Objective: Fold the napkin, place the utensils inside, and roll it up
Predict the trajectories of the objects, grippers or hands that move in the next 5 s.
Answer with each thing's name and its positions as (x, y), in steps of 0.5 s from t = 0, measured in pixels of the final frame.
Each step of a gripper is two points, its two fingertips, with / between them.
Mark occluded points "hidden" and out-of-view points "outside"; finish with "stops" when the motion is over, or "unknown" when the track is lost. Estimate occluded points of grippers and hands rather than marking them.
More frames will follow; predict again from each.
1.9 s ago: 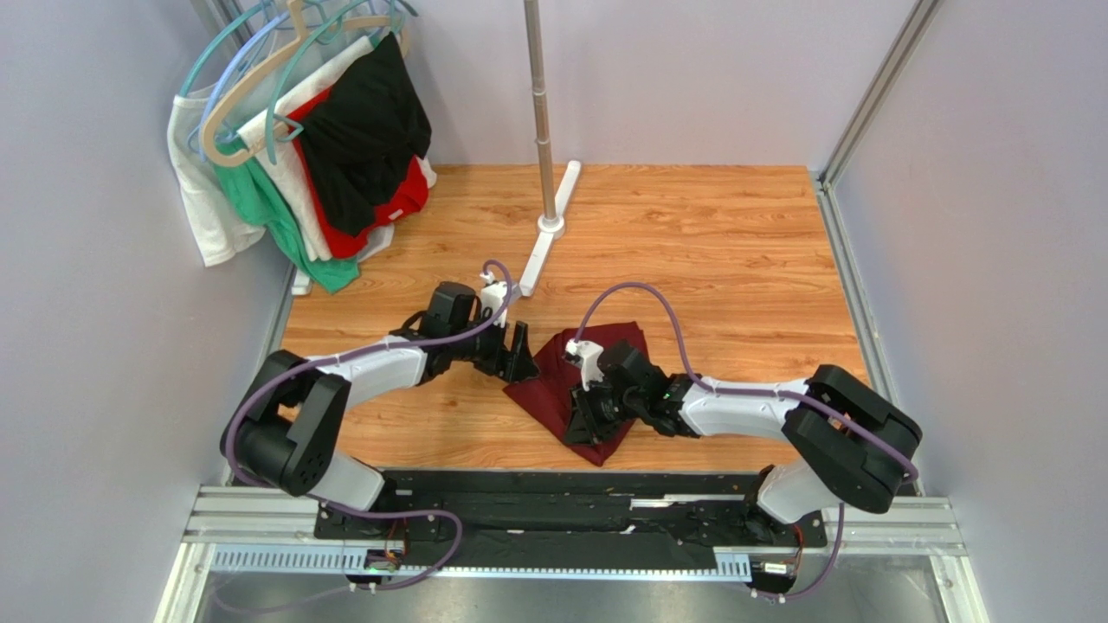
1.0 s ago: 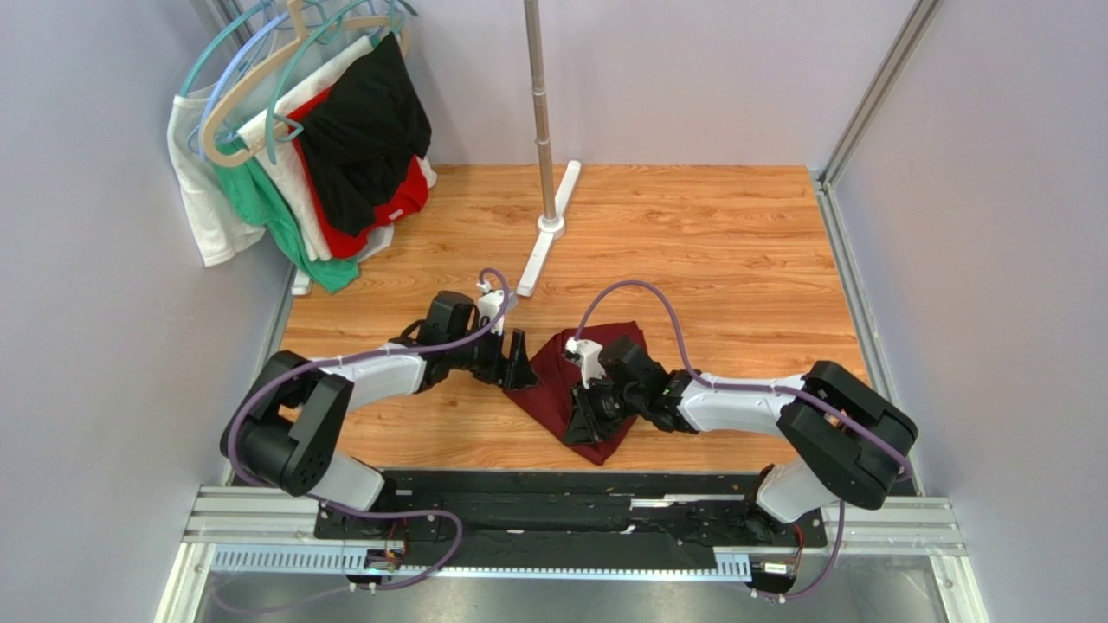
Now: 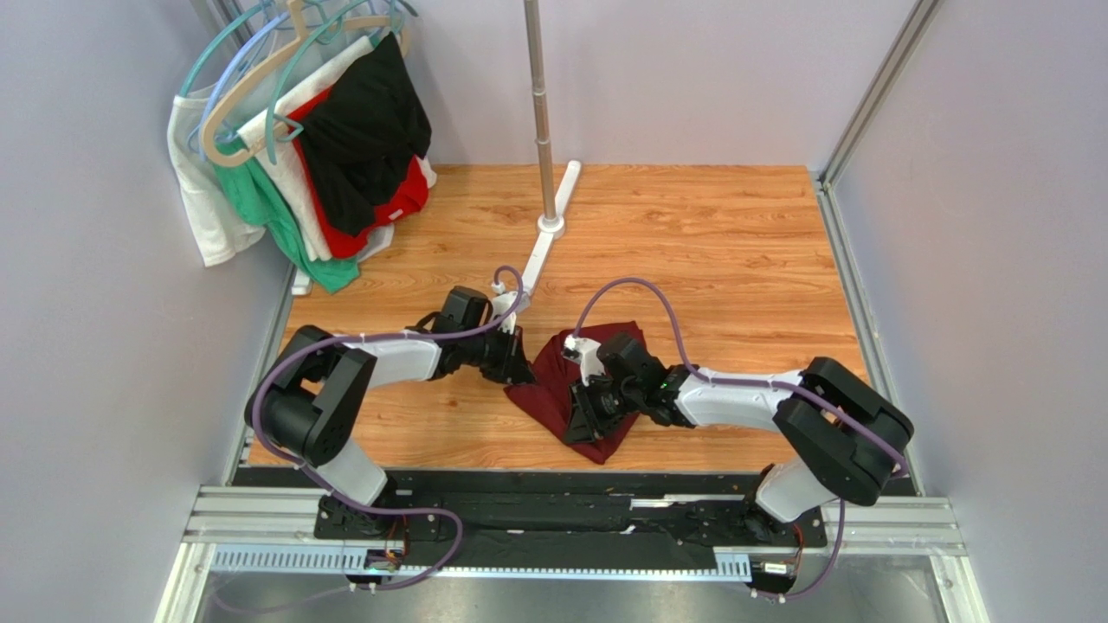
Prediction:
robot's left gripper: (534, 379)/(534, 379) (534, 381)/(534, 381) (535, 380)/(535, 380) (535, 380)/(535, 380) (535, 380)/(535, 380) (504, 352)/(534, 358) (492, 353)/(521, 365) (553, 373)/(564, 399) (577, 387)/(583, 417) (577, 400)/(583, 430) (581, 408)/(584, 420)
robot's right gripper: (567, 438)/(570, 436) (582, 435)/(602, 421) (565, 433)/(587, 411) (562, 444)/(581, 420) (567, 429)/(570, 425) (561, 431)/(565, 427) (565, 442)/(568, 440) (575, 436)/(578, 435) (582, 433)/(584, 432) (586, 429)/(589, 429) (589, 426)/(591, 426)

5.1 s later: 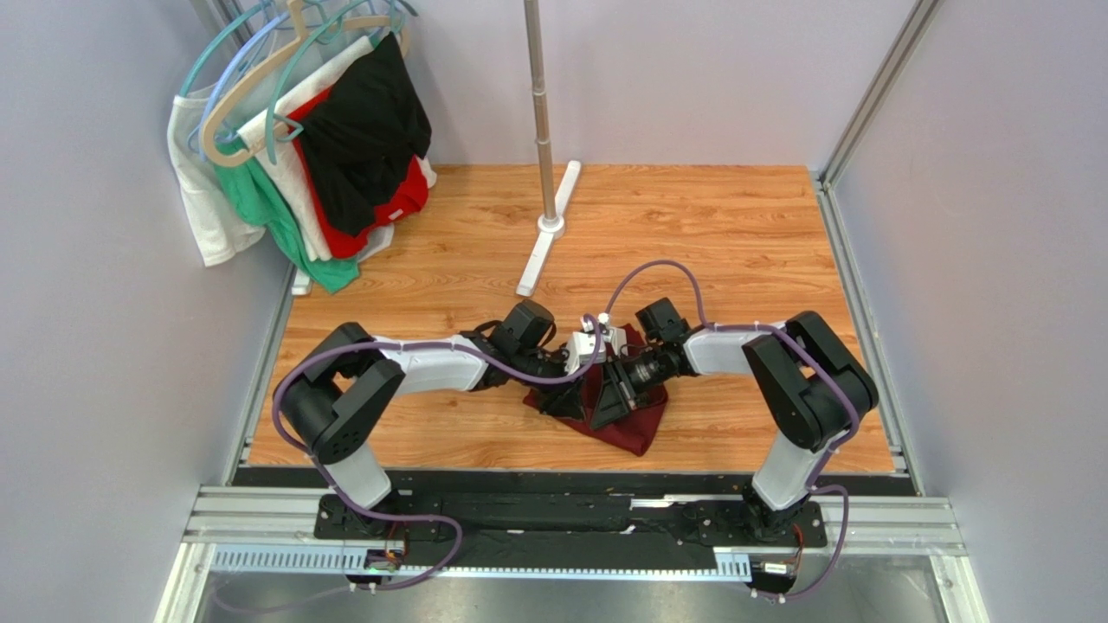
robot's left gripper: (584, 411)/(584, 417) (588, 413)/(589, 416) (588, 412)/(588, 414) (583, 416)/(583, 418) (579, 419)/(580, 421) (575, 411)/(578, 418) (561, 369)/(575, 385) (533, 331)/(556, 348) (518, 355)/(541, 372) (522, 360)/(534, 369) (524, 373)/(533, 378)
robot's right gripper: (590, 425)/(592, 424) (608, 390)/(631, 385) (614, 408)/(641, 390) (593, 437)/(619, 408) (593, 443)/(613, 418) (598, 428)/(598, 427) (592, 425)/(592, 425) stops

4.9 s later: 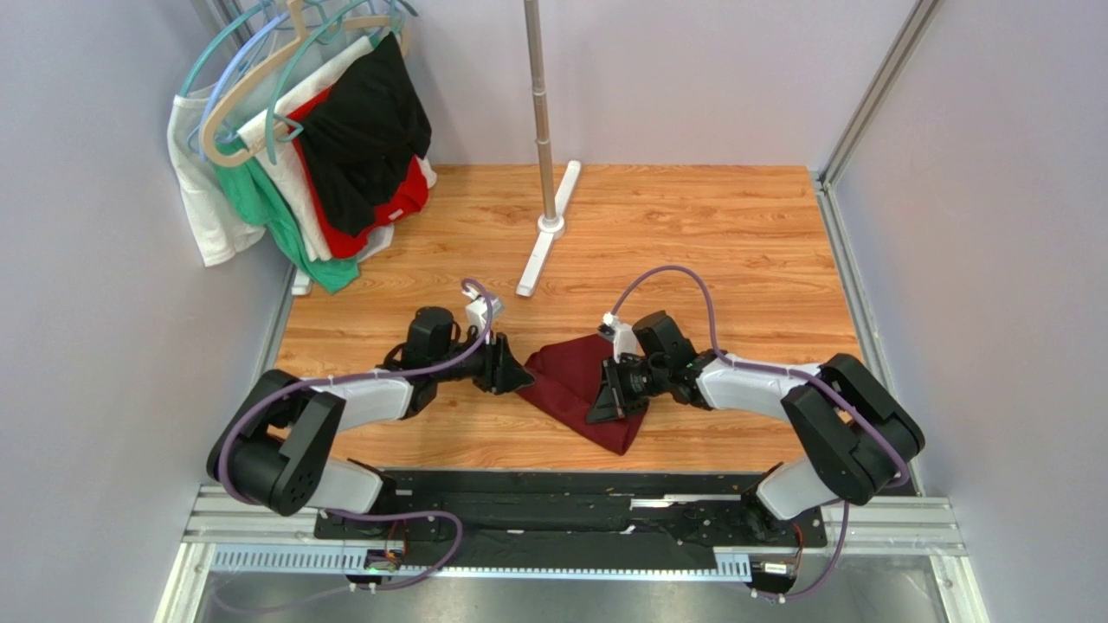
robot's left gripper: (524, 371)/(534, 377) (533, 370)/(536, 371) (536, 367)/(539, 368) (539, 367)/(542, 368) (540, 367)/(542, 368) (541, 367)/(544, 368) (542, 367)/(544, 368) (542, 367)/(544, 368) (538, 365)/(549, 371) (507, 338)/(539, 346) (505, 348)/(534, 362)
robot's right gripper: (589, 419)/(589, 419) (588, 418)/(593, 416) (611, 400)/(640, 392) (587, 411)/(605, 402) (596, 443)/(615, 436) (545, 425)/(572, 400) (560, 425)/(585, 397) (563, 424)/(584, 397) (575, 402)/(579, 398) (571, 408)/(572, 407) (570, 419)/(570, 418)

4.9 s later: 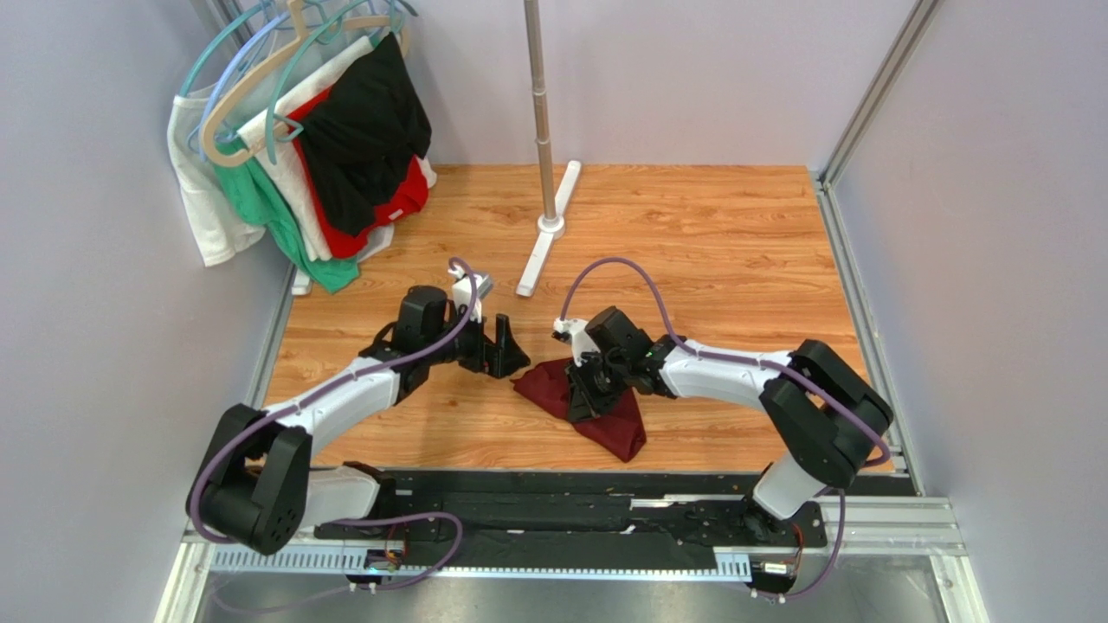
robot's left gripper: (499, 348)/(529, 360) (557, 368)/(572, 396) (564, 379)/(575, 407) (564, 390)/(570, 406) (571, 394)/(573, 399) (573, 394)/(575, 398) (573, 394)/(576, 399) (572, 394)/(575, 398) (563, 381)/(576, 400) (533, 357)/(555, 380) (507, 353)/(535, 370)
robot's right gripper: (570, 418)/(571, 417) (570, 417)/(571, 416) (576, 413)/(576, 413) (578, 413)/(578, 413) (576, 397)/(588, 397) (633, 365)/(660, 364) (599, 416)/(627, 394) (595, 420)/(616, 400) (605, 416)/(605, 416) (597, 410)/(597, 410) (593, 404)/(593, 404)

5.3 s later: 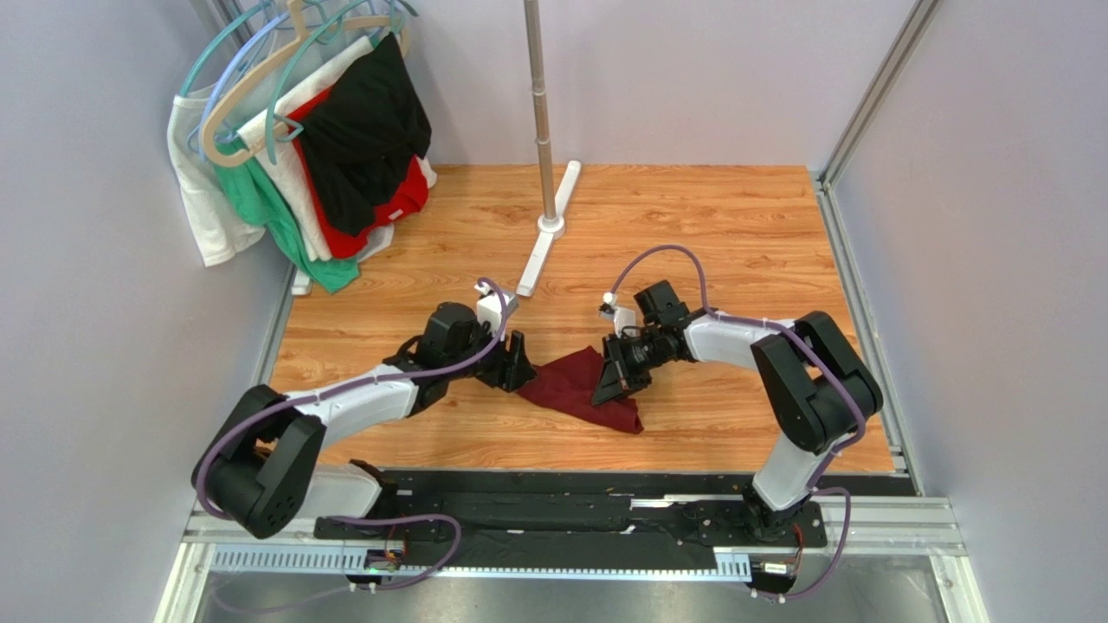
robot's left gripper: (517, 363)/(537, 373) (533, 366)/(533, 366) (536, 365)/(536, 365) (536, 366)/(536, 366) (535, 366)/(535, 366) (539, 363)/(539, 363) (541, 363)/(541, 363) (543, 362)/(543, 362) (540, 360)/(546, 363) (495, 349)/(527, 358) (501, 360)/(530, 371)
robot's right gripper: (594, 402)/(594, 402) (595, 399)/(596, 399) (620, 378)/(647, 374) (591, 392)/(617, 385) (598, 407)/(624, 405) (596, 406)/(624, 399) (571, 403)/(596, 378) (568, 409)/(589, 382) (578, 396)/(584, 390) (577, 398)/(578, 398) (570, 406)/(571, 406)

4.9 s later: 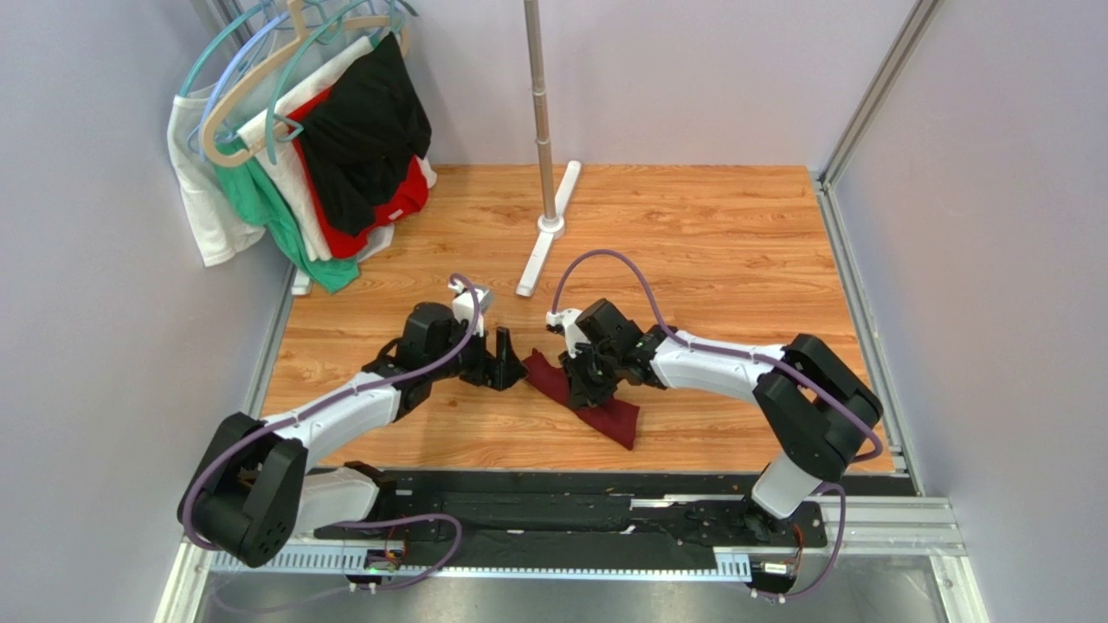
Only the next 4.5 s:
robot's left gripper: (496, 360)/(526, 370) (514, 361)/(538, 371) (528, 373)/(534, 376) (537, 366)/(538, 366) (537, 369)/(538, 369) (537, 369)/(538, 369) (538, 370)/(539, 370) (534, 368)/(545, 370) (508, 342)/(539, 350) (506, 357)/(535, 364)
robot's right gripper: (572, 404)/(573, 403) (568, 407)/(569, 406) (566, 406)/(567, 406) (567, 398)/(588, 387) (570, 403)/(599, 376) (563, 423)/(582, 398) stops

